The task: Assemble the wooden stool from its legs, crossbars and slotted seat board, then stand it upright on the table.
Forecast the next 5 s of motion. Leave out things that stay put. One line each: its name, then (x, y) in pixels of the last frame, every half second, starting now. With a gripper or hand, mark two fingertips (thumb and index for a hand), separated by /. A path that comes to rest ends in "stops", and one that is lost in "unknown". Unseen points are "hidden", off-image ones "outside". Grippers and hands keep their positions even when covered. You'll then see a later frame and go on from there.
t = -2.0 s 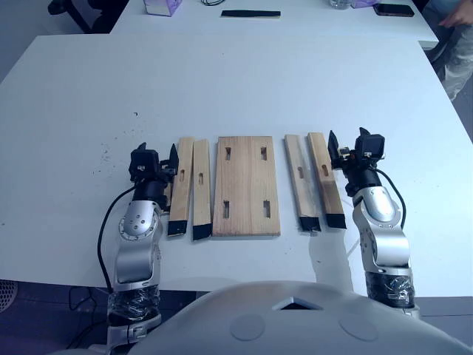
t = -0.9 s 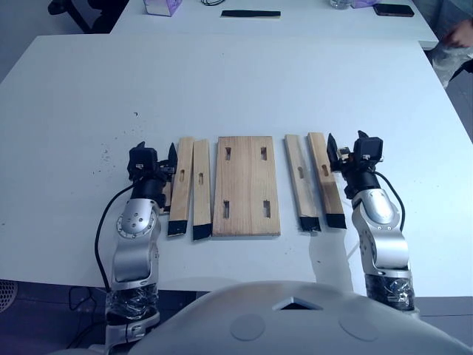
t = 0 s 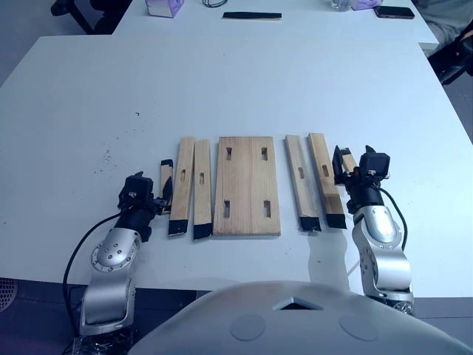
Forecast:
short wooden crossbar with taped ends: (166, 186) (166, 186) (156, 187) (157, 186) (169, 99) (263, 124) (291, 136) (298, 137) (311, 140) (350, 149) (342, 156)
black smartphone: (393, 10) (393, 10) (393, 10) (389, 20) (389, 18) (392, 12) stops
left gripper: (142, 172)/(171, 176) (149, 177)/(175, 185) (145, 188)/(171, 196) (149, 188)/(165, 191) (161, 106)/(176, 109) (243, 131)/(253, 149) (262, 146)/(271, 169) (262, 151)/(272, 176) (257, 155)/(269, 181) (240, 154)/(255, 179) (241, 155)/(256, 180)
right gripper: (337, 145)/(367, 145) (338, 152)/(367, 153) (339, 157)/(369, 160) (341, 156)/(371, 158) (346, 99)/(375, 97) (328, 128)/(331, 88) (311, 143)/(308, 104) (295, 149)/(294, 120) (292, 154)/(292, 135) (339, 158)/(341, 143) (332, 165)/(333, 151)
human hand: outside outside outside (452, 50)/(449, 61) (435, 51)/(431, 64) outside outside outside (425, 44)/(426, 52) (420, 10)/(424, 21) (416, 3)/(421, 10)

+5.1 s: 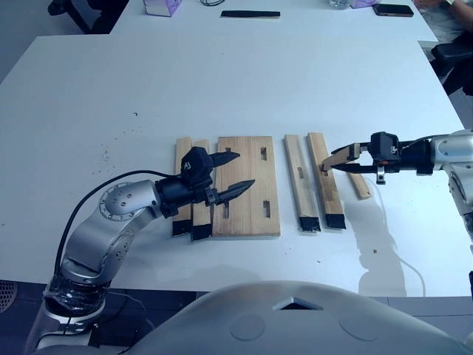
short wooden crossbar with taped ends: (341, 158) (347, 175) (338, 176) (337, 175) (336, 171) (336, 171) (336, 169) (336, 167) (335, 165) (335, 160) (297, 166)
wooden leg with taped end: (326, 180) (330, 195) (330, 200) (328, 198) (327, 195) (327, 195) (327, 193) (327, 190) (329, 187) (336, 179) (327, 176)
black smartphone: (393, 10) (393, 10) (393, 10) (393, 10) (393, 10) (393, 10) (393, 10) (393, 10) (392, 11) (389, 11) (371, 13)
left gripper: (241, 155)/(256, 180) (243, 159)/(258, 185) (246, 162)/(260, 188) (246, 165)/(260, 191) (246, 166)/(259, 192) (246, 164)/(259, 190) (246, 164)/(259, 189) (244, 167)/(258, 192) (243, 170)/(258, 195) (244, 175)/(259, 199) (238, 179)/(256, 201)
right gripper: (330, 166)/(331, 152) (336, 185)/(336, 171) (330, 187)/(327, 173) (328, 187)/(327, 171) (320, 173)/(322, 156) (309, 143)/(313, 125) (308, 117)/(313, 96) (313, 154)/(318, 133) (316, 224)/(319, 206) (329, 214)/(330, 194) (326, 206)/(347, 194)
human hand: (415, 1)/(420, 7) (427, 12)/(429, 21) (456, 8)/(464, 17) (455, 4)/(467, 8) outside outside (407, 4)/(413, 9) (405, 4)/(410, 9) (403, 4)/(408, 9) (401, 4)/(406, 9) (395, 14)/(404, 20)

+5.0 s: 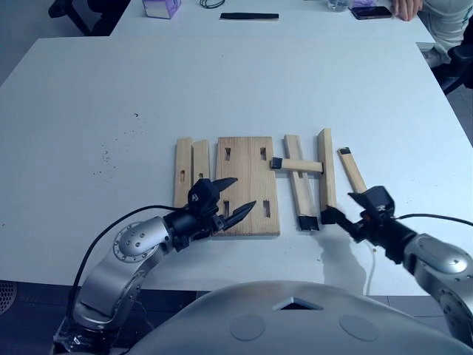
short wooden crossbar with taped ends: (297, 166) (297, 166) (298, 167) (303, 112) (308, 58) (363, 48) (418, 37) (426, 45) (409, 69) (400, 91) (395, 114)
wooden leg with taped end: (327, 176) (327, 176) (329, 174) (313, 125) (297, 76) (313, 75) (330, 74) (317, 81) (291, 92) (271, 102) (254, 112)
left gripper: (238, 179)/(256, 201) (239, 175)/(257, 197) (238, 175)/(256, 197) (227, 146)/(241, 163) (215, 118)/(227, 130) (242, 69)/(222, 95) (269, 21)/(218, 60) (270, 24)/(234, 60) (257, 53)/(256, 76) (280, 66)/(272, 99) (315, 71)/(284, 123)
right gripper: (326, 206)/(347, 194) (320, 193)/(342, 186) (323, 201)/(341, 198) (320, 169)/(334, 169) (316, 138)/(327, 141) (345, 153)/(341, 149) (374, 168)/(356, 158) (374, 183)/(353, 169) (363, 201)/(346, 183) (360, 214)/(345, 193) (349, 217)/(336, 196)
human hand: (395, 14)/(404, 20) (400, 4)/(404, 11) (398, 5)/(402, 13) (398, 5)/(402, 11) (399, 4)/(402, 10) outside outside (401, 3)/(404, 9) stops

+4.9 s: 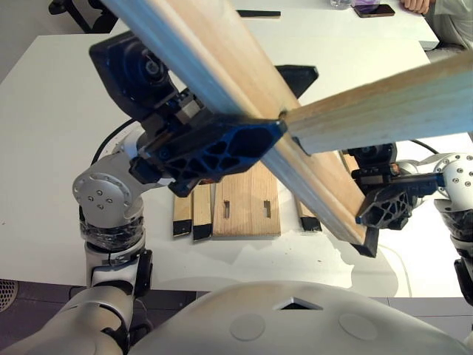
short wooden crossbar with taped ends: (395, 106) (392, 149) (294, 65) (274, 115) (261, 151) (260, 170) (261, 185) (263, 191) (262, 195) (259, 195) (255, 200)
wooden leg with taped end: (255, 111) (250, 118) (200, 80) (208, 111) (211, 138) (207, 159) (205, 176) (210, 183) (211, 188) (207, 189) (200, 194)
left gripper: (318, 71)/(285, 125) (306, 72)/(280, 114) (218, 33)/(217, 58) (224, 88)/(230, 114) (228, 129)/(236, 156) (227, 149)/(231, 177) (227, 166)/(229, 195) (230, 174)/(233, 202) (231, 179)/(233, 207) (228, 179)/(230, 207) (224, 185)/(223, 212)
right gripper: (357, 220)/(344, 198) (315, 206)/(305, 185) (296, 159)/(307, 167) (297, 153)/(308, 163) (308, 141)/(318, 149) (332, 119)/(342, 117) (355, 98)/(363, 89) (361, 92)/(368, 83) (356, 95)/(362, 86) (355, 98)/(361, 89) (355, 103)/(361, 95)

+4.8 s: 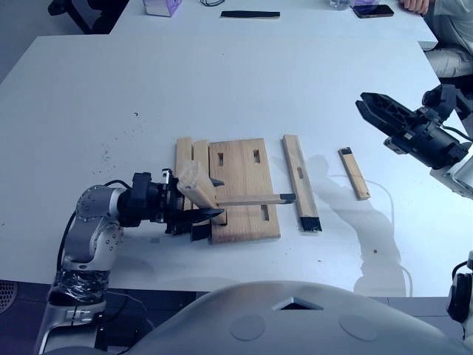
slotted wooden seat board: (242, 190) (245, 189) (247, 172) (248, 159) stops
short wooden crossbar with taped ends: (256, 200) (253, 201) (256, 178) (258, 165) (253, 162) stops
wooden leg with taped end: (202, 192) (197, 196) (205, 176) (210, 170) (204, 163) stops
wooden leg with taped end: (183, 186) (183, 186) (183, 186) (183, 186) (183, 186) (183, 186) (181, 186) (175, 180) (167, 144) (177, 18) (275, 34)
black smartphone: (373, 11) (373, 11) (373, 11) (373, 11) (373, 11) (373, 11) (373, 11) (373, 11) (373, 11) (376, 11) (389, 10)
left gripper: (225, 183)/(225, 211) (222, 186)/(221, 213) (225, 171)/(227, 195) (223, 168)/(231, 191) (200, 158)/(206, 189) (157, 171)/(180, 183) (169, 195)/(189, 210) (164, 189)/(180, 200) (159, 146)/(173, 153) (179, 6)/(191, 18) (243, 39)/(268, 83)
right gripper: (356, 102)/(361, 94) (354, 105)/(359, 98) (351, 108)/(355, 101) (348, 111)/(351, 104) (359, 115)/(361, 108) (382, 129)/(384, 124) (382, 131)/(384, 125) (378, 128)/(381, 124) (378, 109)/(382, 107) (377, 50)/(379, 41) (320, 70)/(312, 35)
human hand: (401, 3)/(405, 10) (401, 4)/(406, 10) (400, 3)/(404, 10) (401, 3)/(405, 9) (401, 3)/(405, 10) (401, 4)/(404, 11) outside outside outside outside (393, 6)/(387, 14)

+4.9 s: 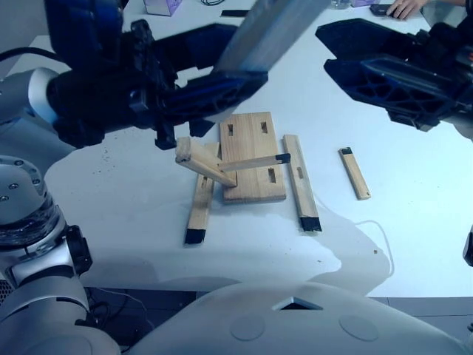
slotted wooden seat board: (251, 158) (251, 158) (251, 158) (251, 158) (251, 158) (251, 158) (251, 158) (254, 162) (256, 169) (257, 172) (257, 167)
short wooden crossbar with taped ends: (254, 163) (254, 163) (254, 163) (254, 163) (254, 163) (254, 163) (254, 164) (257, 171) (262, 177) (264, 178) (263, 171)
wooden leg with taped end: (205, 163) (205, 163) (205, 163) (205, 163) (205, 163) (205, 163) (204, 163) (205, 167) (209, 171) (212, 174) (214, 167)
wooden leg with taped end: (272, 31) (285, 47) (299, 63) (324, 69) (342, 63) (348, 93) (324, 142) (321, 157) (323, 166) (317, 168) (310, 160)
left gripper: (242, 31)/(268, 76) (246, 68)/(266, 111) (250, 106)/(264, 147) (252, 102)/(263, 142) (234, 60)/(247, 99) (169, 53)/(189, 84) (201, 162)/(207, 190) (216, 170)/(222, 194) (225, 175)/(231, 197) (227, 177)/(234, 200) (226, 172)/(233, 194)
right gripper: (324, 65)/(316, 31) (303, 88)/(296, 49) (281, 110)/(276, 66) (288, 116)/(287, 75) (307, 102)/(310, 69) (321, 116)/(323, 96) (305, 161)/(307, 144) (304, 176)/(305, 158) (306, 186)/(305, 164) (302, 187)/(300, 166) (297, 179)/(296, 159)

